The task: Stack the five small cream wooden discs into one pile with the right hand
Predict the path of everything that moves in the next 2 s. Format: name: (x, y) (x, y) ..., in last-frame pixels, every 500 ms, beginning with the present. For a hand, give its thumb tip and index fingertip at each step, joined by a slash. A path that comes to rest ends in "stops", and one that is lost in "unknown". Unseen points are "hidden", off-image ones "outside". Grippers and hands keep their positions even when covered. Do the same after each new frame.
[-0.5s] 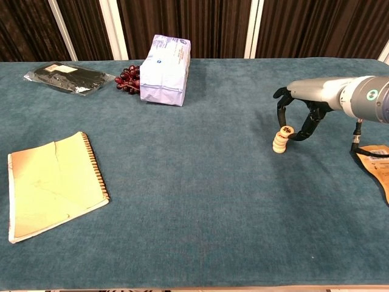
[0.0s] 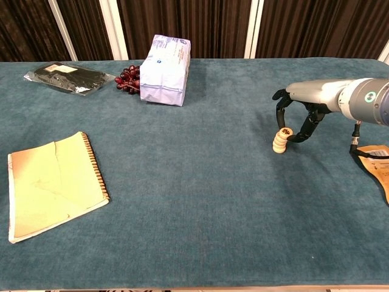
robot hand: (289, 139)/(282, 128) (288, 138)/(281, 128) (288, 137)/(279, 127) (328, 101)/(311, 77) outside

